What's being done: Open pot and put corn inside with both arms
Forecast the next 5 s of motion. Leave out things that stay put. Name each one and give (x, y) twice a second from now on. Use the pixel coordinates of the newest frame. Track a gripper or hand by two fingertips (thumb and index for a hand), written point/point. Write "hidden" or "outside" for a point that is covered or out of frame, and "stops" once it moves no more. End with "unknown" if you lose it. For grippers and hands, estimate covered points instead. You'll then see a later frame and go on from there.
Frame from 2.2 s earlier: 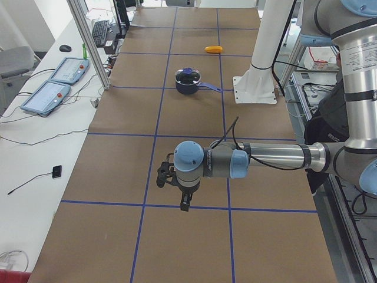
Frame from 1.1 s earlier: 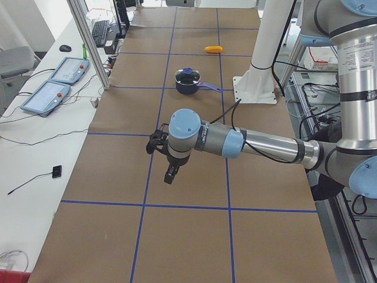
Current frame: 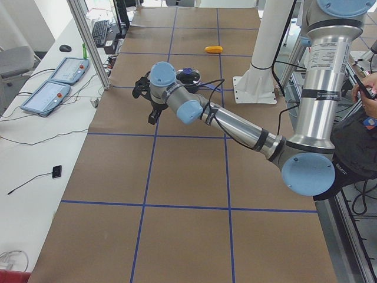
glass lid with blue knob: (188, 75) (188, 75) (188, 75) (188, 75) (188, 75) (187, 76) (189, 76) (188, 81) (184, 110) (181, 139) (179, 155)
human hand on the left: (361, 90)/(354, 101) (360, 79)/(351, 87) (364, 82)/(357, 85) (369, 85)/(365, 84) (369, 85)/(365, 83) (369, 84)/(365, 83) (370, 84)/(365, 83) (370, 83)/(366, 82) (368, 80)/(363, 76) (364, 77)/(359, 70) (362, 78)/(351, 79)
robot's left gripper: (155, 122)/(164, 107) (163, 94)/(167, 81) (181, 77)/(181, 66) (187, 73)/(186, 64) (188, 75)/(187, 67) (188, 75)/(187, 69) (190, 70)/(190, 65) (187, 81)/(189, 75) (177, 110)/(183, 104) (177, 139)/(184, 132) (175, 161)/(182, 154)
robot's right gripper: (178, 6)/(175, 0) (177, 9)/(175, 4) (178, 10)/(176, 5) (178, 11)/(176, 6) (178, 11)/(176, 6) (178, 11)/(176, 6) (178, 11)/(176, 6) (178, 12)/(176, 7) (178, 17)/(176, 12) stops

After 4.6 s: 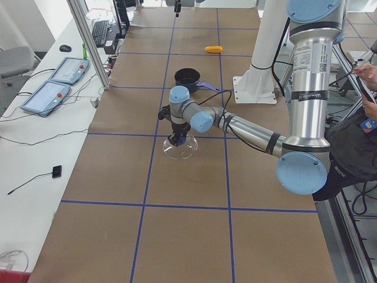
glass lid with blue knob: (180, 146) (179, 158) (178, 165) stops
yellow corn cob: (214, 50) (214, 50) (214, 50) (214, 50) (214, 50) (214, 50) (214, 50) (213, 49) (212, 49) (203, 52) (194, 55)
human hand on the left: (363, 77)/(353, 71) (361, 79)/(351, 82) (361, 82)/(352, 89) (364, 86)/(358, 88) (367, 90)/(365, 87) outside outside outside (317, 103)/(313, 104) (311, 95)/(305, 95) (305, 86)/(298, 86)
robot's left gripper: (177, 146)/(184, 139) (174, 163)/(182, 156) (171, 164)/(181, 155) (154, 172)/(165, 157) (154, 195)/(162, 175) (162, 197)/(169, 176) (162, 196)/(169, 176) (162, 196)/(169, 175) (162, 196)/(169, 175) (164, 198)/(172, 177) (166, 199)/(173, 179)
robot's right gripper: (178, 18)/(176, 13) (178, 18)/(176, 13) (178, 18)/(176, 13) (179, 20)/(178, 15) (189, 24)/(188, 20) (201, 40)/(200, 35) (210, 51)/(210, 45) (214, 53)/(214, 48) (213, 51)/(213, 48) (206, 49)/(205, 46) (195, 56)/(195, 53)

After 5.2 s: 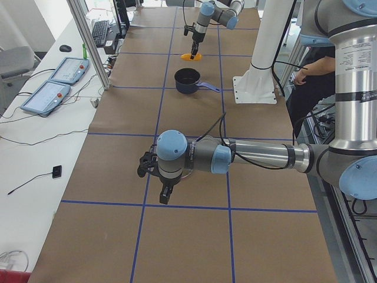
yellow corn cob: (191, 57) (190, 70) (188, 81) stops
human hand on the left: (303, 83)/(296, 83) outside outside outside (287, 55)/(283, 58) (282, 66)/(279, 69) outside outside outside outside outside
human hand on the right: outside outside outside outside (320, 71)/(316, 75) (321, 73)/(317, 77) (322, 81)/(319, 84) (324, 92)/(320, 95) (326, 98)/(324, 102) stops
robot's left gripper: (166, 199)/(173, 179) (167, 200)/(174, 179) (167, 200)/(174, 180) (172, 204)/(178, 183) (174, 205)/(180, 184) (174, 204)/(180, 183) (175, 203)/(181, 182) (175, 203)/(181, 182) (176, 204)/(182, 183) (180, 206)/(186, 185) (180, 207)/(186, 185)
robot's right gripper: (192, 60)/(192, 57) (184, 72)/(185, 69) (182, 72)/(182, 66) (165, 51)/(166, 45) (157, 23)/(156, 17) (171, 7)/(169, 1) (185, 0)/outside stops

